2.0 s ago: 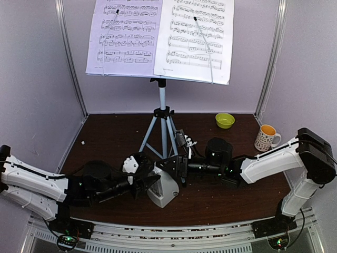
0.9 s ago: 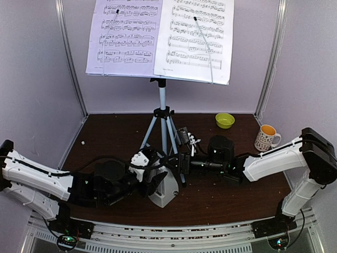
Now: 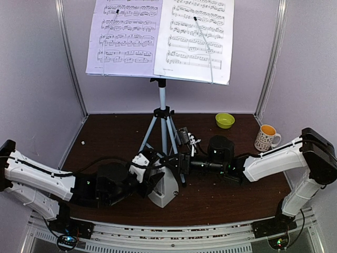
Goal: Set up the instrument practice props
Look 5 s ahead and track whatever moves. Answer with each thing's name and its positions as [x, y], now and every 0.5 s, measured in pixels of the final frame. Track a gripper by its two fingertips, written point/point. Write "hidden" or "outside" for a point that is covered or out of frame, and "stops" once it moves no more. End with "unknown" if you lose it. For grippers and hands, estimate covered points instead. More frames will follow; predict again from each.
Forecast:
clear plastic metronome cover: [156, 180] [156, 180] [139, 175] [117, 170] [105, 167] [110, 167] [118, 168] [121, 169] hidden hidden [121, 169]
left gripper: [164, 173]/[156, 170] [164, 173]/[155, 171] [143, 168]/[135, 165] [117, 160]/[111, 158] [104, 156]/[98, 154] [110, 157]/[104, 155] [113, 154]/[111, 148] [122, 161]/[119, 155] [139, 178]/[138, 172] [145, 184]/[144, 178] [147, 186]/[145, 180]
right gripper: [160, 163]/[161, 159] [160, 163]/[161, 159] [160, 163]/[161, 159] [160, 163]/[161, 159] [160, 163]/[161, 159] [161, 163]/[162, 160] [163, 166]/[164, 163] [174, 169]/[176, 165] [181, 186]/[182, 181] [179, 189]/[180, 184] [174, 185]/[175, 181]

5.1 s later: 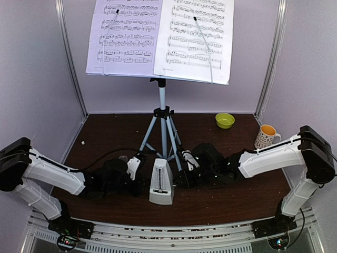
white metronome: [162, 183] [165, 184] [169, 186] stops
left gripper: [147, 187]/[146, 180] [151, 188]/[149, 181] [156, 191]/[155, 184] [156, 191]/[155, 184] [156, 191]/[155, 184] [156, 191]/[155, 184] [156, 191]/[155, 184] [155, 186]/[152, 180] [153, 181]/[148, 176] [140, 171]/[135, 167] [114, 155]/[112, 151]
right gripper: [173, 184]/[174, 180] [172, 180]/[172, 177] [169, 179]/[170, 177] [167, 177]/[169, 175] [166, 176]/[167, 174] [167, 179]/[168, 176] [169, 179]/[170, 176] [171, 177]/[173, 174] [174, 175]/[176, 172] [195, 178]/[197, 175] [208, 160]/[209, 158]

